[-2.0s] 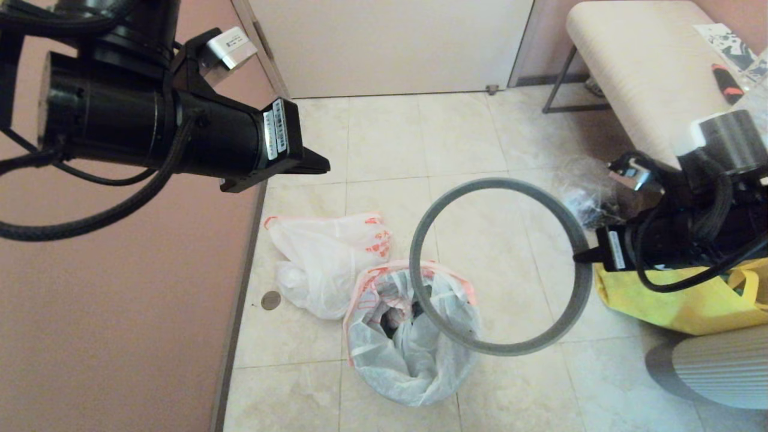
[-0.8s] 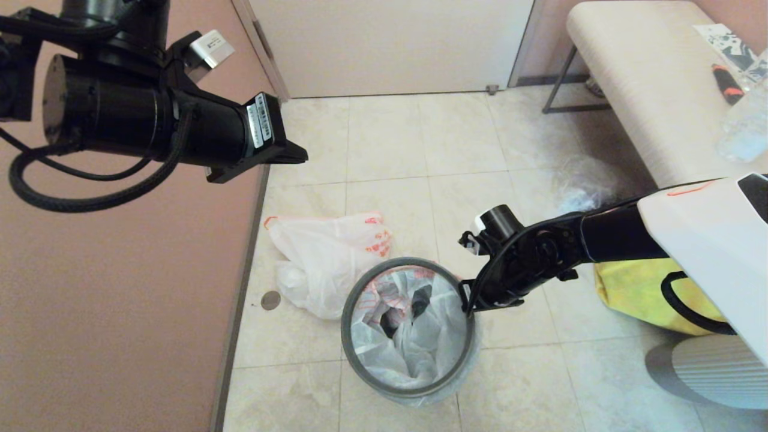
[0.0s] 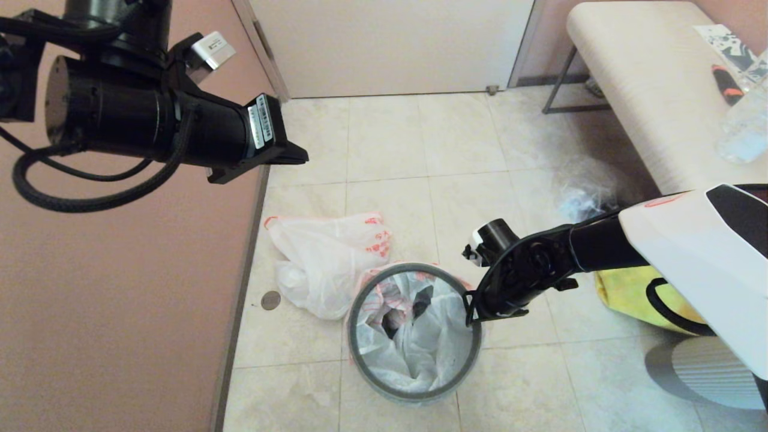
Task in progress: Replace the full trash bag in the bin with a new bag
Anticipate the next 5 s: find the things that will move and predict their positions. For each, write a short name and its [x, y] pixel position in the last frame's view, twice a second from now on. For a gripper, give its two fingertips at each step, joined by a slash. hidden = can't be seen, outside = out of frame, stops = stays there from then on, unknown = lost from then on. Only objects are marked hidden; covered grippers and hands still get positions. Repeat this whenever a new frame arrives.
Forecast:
gray bin rim ring: [414, 330] [421, 332] [419, 331] [420, 326] [418, 329] [415, 333] [421, 326] [426, 324] [430, 330] [434, 336] [431, 340]
trash bin with white liner: [413, 334] [417, 334] [419, 332] [424, 331] [427, 335] [427, 340] [431, 339] [435, 340] [436, 346] [436, 351] [433, 354]
robot's right gripper: [479, 316]/[479, 316] [484, 311]/[485, 311] [480, 302]/[481, 302] [484, 306]/[485, 306] [482, 304]/[483, 303] [476, 308]/[477, 307] [488, 307]/[489, 307] [490, 308]/[491, 308] [489, 308]/[490, 308] [502, 316]/[503, 316] [494, 316]/[495, 316]

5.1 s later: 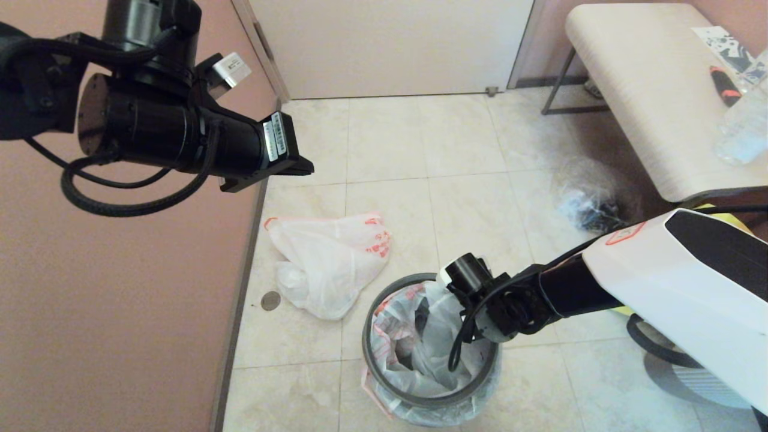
gray bin rim ring: [430, 340] [425, 341] [418, 331] [423, 338] [424, 348] [420, 355] stops
trash bin with white liner: [432, 354] [428, 355] [423, 357] [419, 358] stops
robot's left gripper: [310, 169]/[311, 169] [310, 170]/[311, 169] [310, 170]/[311, 170] [312, 172]/[313, 172] [313, 173]/[314, 173] [313, 173]/[314, 173] [313, 174]/[314, 173] [314, 175]/[315, 175] [315, 177]/[316, 176] [324, 182]/[325, 182] [338, 260]/[338, 260]
robot's right gripper: [493, 317]/[494, 316] [486, 316]/[487, 316] [482, 309]/[483, 309] [490, 312]/[491, 312] [489, 332]/[490, 332] [489, 339]/[490, 338] [486, 337]/[487, 337] [479, 331]/[480, 331] [466, 331]/[483, 327] [455, 332]/[495, 325] [451, 337]/[471, 335]

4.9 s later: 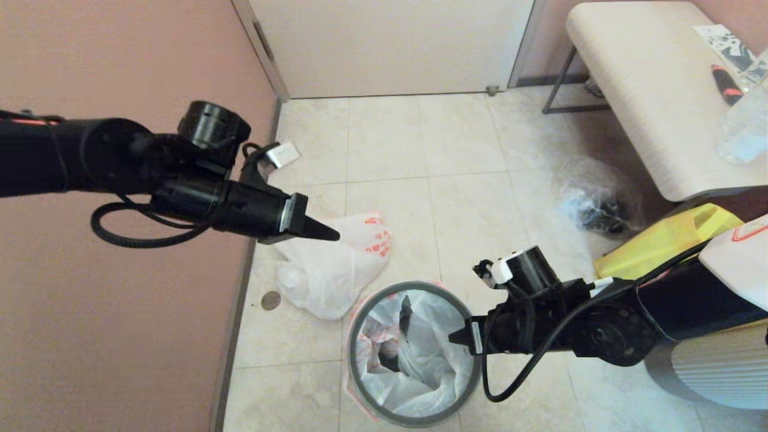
robot's left gripper: [336, 238]/[337, 238] [346, 303]/[347, 303] [356, 335]/[357, 335] [358, 348]/[358, 348] [366, 318]/[366, 318] [302, 288]/[303, 288] [64, 315]/[65, 315] outside outside outside outside
robot's right gripper: [452, 337]/[480, 334] [461, 335]/[461, 335] [465, 338]/[466, 337] [465, 335]/[465, 335] [480, 309]/[481, 309] [626, 298]/[627, 298] outside outside outside outside outside

